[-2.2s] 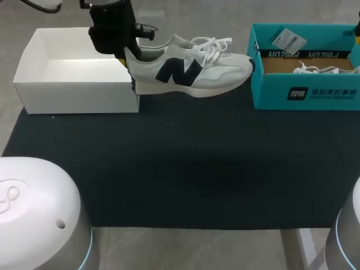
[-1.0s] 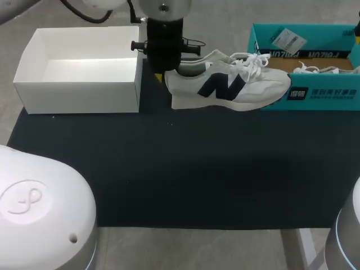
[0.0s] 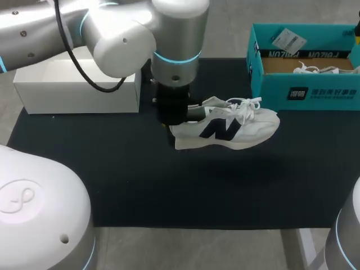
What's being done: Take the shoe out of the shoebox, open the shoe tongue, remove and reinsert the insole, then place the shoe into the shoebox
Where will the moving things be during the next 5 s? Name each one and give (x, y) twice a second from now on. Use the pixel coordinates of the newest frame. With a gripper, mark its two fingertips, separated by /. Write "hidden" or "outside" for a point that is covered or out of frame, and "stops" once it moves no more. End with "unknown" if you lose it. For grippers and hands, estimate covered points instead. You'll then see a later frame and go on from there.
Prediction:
white sneaker: (223, 125) (218, 144) (219, 143) (218, 152) (217, 156) stops
black insole with white logo: (224, 131) (219, 150) (219, 148) (218, 157) (218, 161) stops
robot's left gripper: (170, 124)/(167, 124) (167, 141)/(163, 141) (168, 140)/(164, 140) (168, 151)/(164, 151) (168, 155)/(164, 155) (170, 156)/(167, 156) (186, 145)/(161, 150) (176, 132)/(150, 146) (160, 120)/(141, 142) (152, 116)/(144, 144) (144, 121)/(139, 149)

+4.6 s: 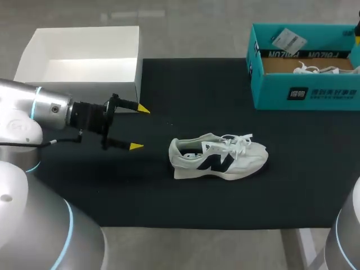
robot's left gripper: (149, 115)/(143, 144) (143, 121)/(138, 149) (144, 117)/(137, 144) (144, 136)/(142, 160) (160, 145)/(160, 168) (176, 146)/(176, 168) (181, 150)/(181, 171) (184, 152)/(184, 170) stops
robot's right gripper: (358, 44)/outside (358, 44)/outside (358, 44)/outside (358, 44)/outside (358, 44)/outside (358, 44)/outside (358, 44)/outside (358, 44)/outside (358, 44)/outside (358, 44)/outside (339, 51)/outside

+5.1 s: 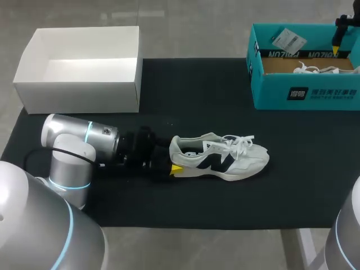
robot's right gripper: (335, 55)/outside (301, 84)/(331, 88) (268, 95)/(296, 99) (262, 97)/(291, 101) (254, 94)/(282, 100) (227, 104)/(258, 110) (205, 122)/(235, 127) (195, 136)/(225, 139) (193, 146)/(221, 145) (199, 147)/(225, 144) (207, 149)/(223, 146)

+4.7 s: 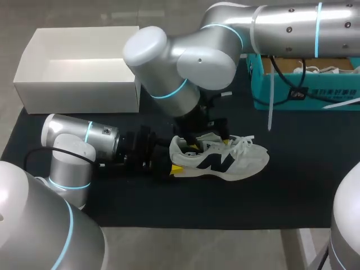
robot's right gripper: (200, 148)/(225, 145) (212, 146)/(223, 144) (227, 138)/(232, 137) (239, 137)/(240, 138) (239, 138)/(241, 138) (245, 136)/(246, 136) (253, 139)/(254, 139) (251, 146)/(263, 148) (244, 133)/(274, 137) (234, 124)/(265, 120) (225, 143)/(250, 128)

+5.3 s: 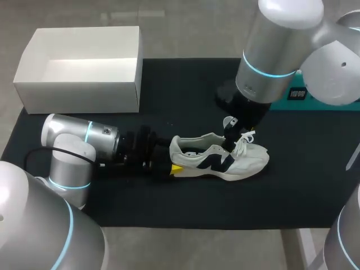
robot's right gripper: (228, 153)/(247, 132) (240, 152)/(241, 146) (237, 145)/(237, 145) (219, 135)/(219, 135) (209, 137)/(209, 137) (212, 143)/(212, 143) (214, 156)/(214, 156) (217, 152)/(217, 152) (215, 147)/(215, 146) (215, 154)/(214, 150) (216, 160)/(215, 153)

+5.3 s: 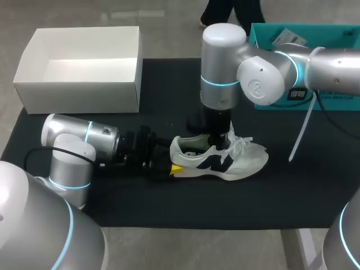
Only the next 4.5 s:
black insole with white logo: (219, 162) (220, 160) (219, 157) (213, 145) (207, 131) (201, 117) (206, 97) (208, 97) (206, 89) (204, 82)
robot's right gripper: (215, 161)/(214, 155) (216, 159)/(216, 159) (219, 155)/(219, 154) (217, 143)/(217, 142) (205, 125)/(205, 124) (202, 109)/(202, 109) (211, 95)/(211, 94) (213, 95)/(213, 94) (213, 94)/(212, 94) (207, 79)/(207, 78)

